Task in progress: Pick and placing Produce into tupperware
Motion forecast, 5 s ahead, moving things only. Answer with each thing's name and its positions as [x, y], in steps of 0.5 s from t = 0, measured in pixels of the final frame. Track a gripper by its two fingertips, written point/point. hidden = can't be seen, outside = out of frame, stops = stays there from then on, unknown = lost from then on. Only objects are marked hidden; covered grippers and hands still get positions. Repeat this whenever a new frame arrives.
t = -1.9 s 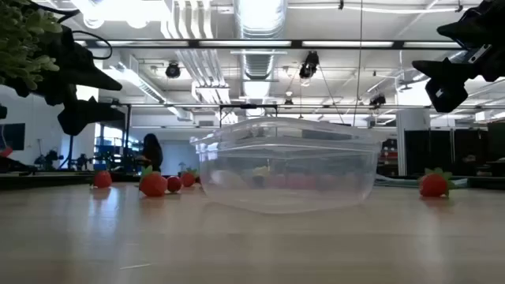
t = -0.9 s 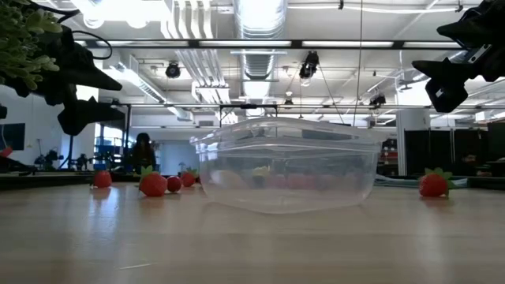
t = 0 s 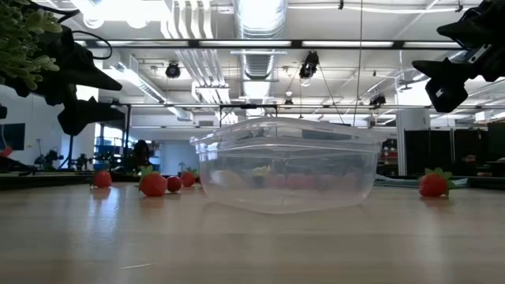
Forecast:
robot's right gripper: [438, 34]/[414, 65] [438, 34]/[414, 65] [438, 34]/[414, 65] [437, 35]/[414, 65] outside/[417, 6] outside [438, 2]/[411, 39] [394, 1]/[384, 29] [359, 53]/[368, 67] [388, 81]/[396, 89] [424, 112]/[431, 112]

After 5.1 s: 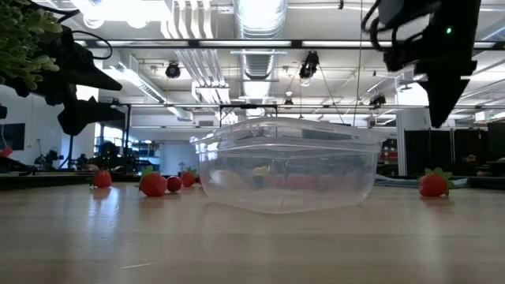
large red strawberry: [434, 184] [434, 184] [434, 184] [434, 184] [433, 184] [425, 172] [389, 113] [325, 77] [282, 155] [264, 187] [264, 187]
robot's left gripper: [120, 121]/[119, 98] [120, 122]/[119, 99] [120, 122]/[119, 99] [120, 122]/[119, 99] [120, 122]/[119, 99] [120, 121]/[119, 98] [120, 122]/[119, 99] [120, 121]/[119, 99] [120, 121]/[119, 98] [137, 38]/[126, 4] [127, 9]/outside
robot's right gripper: [436, 129]/[440, 124] [459, 163]/[435, 159] [444, 145]/[415, 144] [445, 180]/[417, 173] [444, 194]/[419, 186] [435, 195]/[423, 189] [399, 128]/[391, 131] [323, 65]/[320, 78] [312, 78]/[312, 100] [304, 50]/[311, 71] [318, 70]/[323, 80]

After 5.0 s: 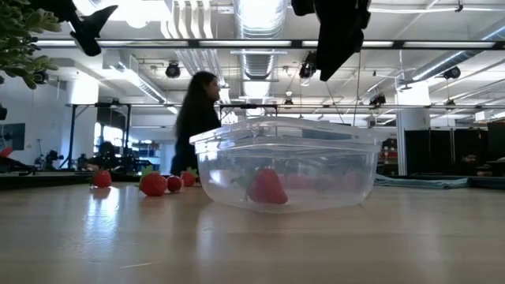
red strawberry: [101, 179] [101, 179] [101, 179] [101, 179] [101, 179] [101, 179] [103, 179] [102, 179] [112, 169] [168, 119] [223, 78]
robot's left gripper: [127, 9]/outside [139, 68]/[150, 59] [124, 111]/[132, 114] [121, 137]/[122, 136] [107, 166]/[95, 165] [106, 168]/[92, 171] [103, 179]/[88, 185] [109, 180]/[100, 184] [106, 179]/[101, 182] [173, 116]/[171, 114] [235, 84]/[229, 77]
robot's right gripper: [318, 70]/[323, 80] [330, 94]/[332, 98] [357, 91]/[361, 97] [355, 96]/[368, 105] [343, 92]/[361, 103] [342, 91]/[359, 102] [337, 90]/[353, 101] [332, 88]/[349, 99] [332, 87]/[349, 100] [323, 77]/[339, 92] [299, 24]/[311, 53]

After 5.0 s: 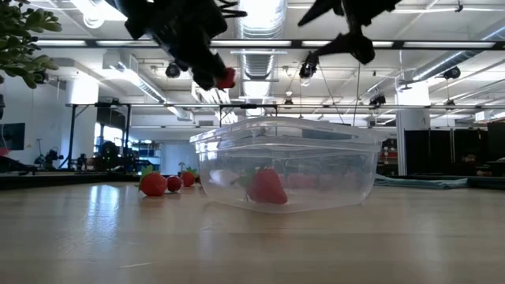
large red strawberry: [264, 187] [259, 184] [239, 175] [234, 180] [231, 183] stops
red strawberry: [223, 78] [261, 99] [254, 159] [259, 172] [262, 180] stops
clear plastic container: [287, 164] [285, 158] [276, 135] [276, 153] [275, 164] stops
robot's left gripper: [235, 84]/[229, 77] [273, 118]/[267, 106] [271, 161]/[273, 152] [253, 101]/[254, 81] [222, 11]/outside [203, 7]/outside [198, 13]/outside [187, 27]/[184, 7] [145, 44]/[141, 34] [131, 61]/[126, 54] [131, 63]/[126, 57]
robot's right gripper: [299, 24]/[311, 53] outside outside/[362, 10] [392, 46]/[402, 51] [366, 126]/[385, 130] [346, 166]/[365, 167] [340, 177]/[358, 177] [344, 181]/[360, 181] [336, 180]/[352, 181] [335, 182]/[351, 183] [340, 183]/[349, 183]

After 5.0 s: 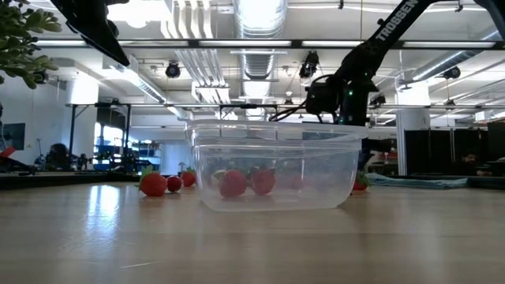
leafy red strawberry: [152, 183] [152, 183] [152, 183] [152, 183] [152, 183] [152, 183] [152, 183] [151, 183] [150, 180] [155, 158] [207, 85]
small pink peach: [328, 182] [332, 138] [318, 112] [294, 139] [287, 183] stops
robot's left gripper: [131, 63]/[126, 57] [139, 76]/[134, 72] [147, 75]/[144, 69] [148, 76]/[147, 67] [154, 102]/[139, 97] [160, 154]/[136, 155] [169, 159]/[142, 161] [167, 188]/[141, 195] [160, 185]/[146, 188] [158, 174]/[145, 176] [228, 64]/[222, 60]
robot's right gripper: [340, 183]/[349, 183] [328, 142]/[336, 146] [310, 109]/[316, 120] [284, 108]/[285, 119] [259, 57]/[277, 74] outside outside/[363, 6] outside/[365, 7] stops

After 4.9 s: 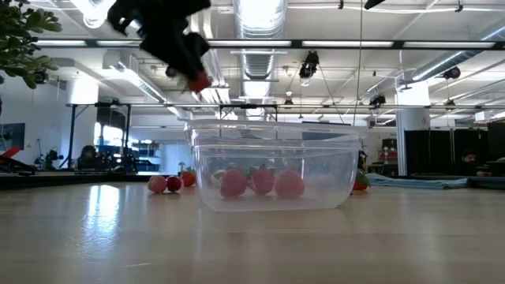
leafy red strawberry: [196, 81] [250, 98] [261, 170] [255, 180] [250, 185] stops
small pink peach: [290, 185] [290, 185] [301, 185] stops
robot's left gripper: [210, 79]/[202, 76] [262, 101]/[259, 91] [261, 105]/[265, 83] [244, 61]/[250, 34] [228, 40]/[235, 18] [218, 66]/[227, 53] [186, 112]/[193, 104] [188, 111]/[193, 102] [180, 123]/[182, 117] [174, 143]/[173, 140] [176, 140]/[178, 135]
robot's right gripper: outside/[365, 8] outside/[365, 9] outside/[366, 9] outside/[371, 8] [356, 1]/[369, 12] outside/[360, 7] [345, 3]/[360, 15] [338, 10]/[355, 20] [324, 25]/[342, 33] [314, 31]/[333, 40] [313, 43]/[331, 53]

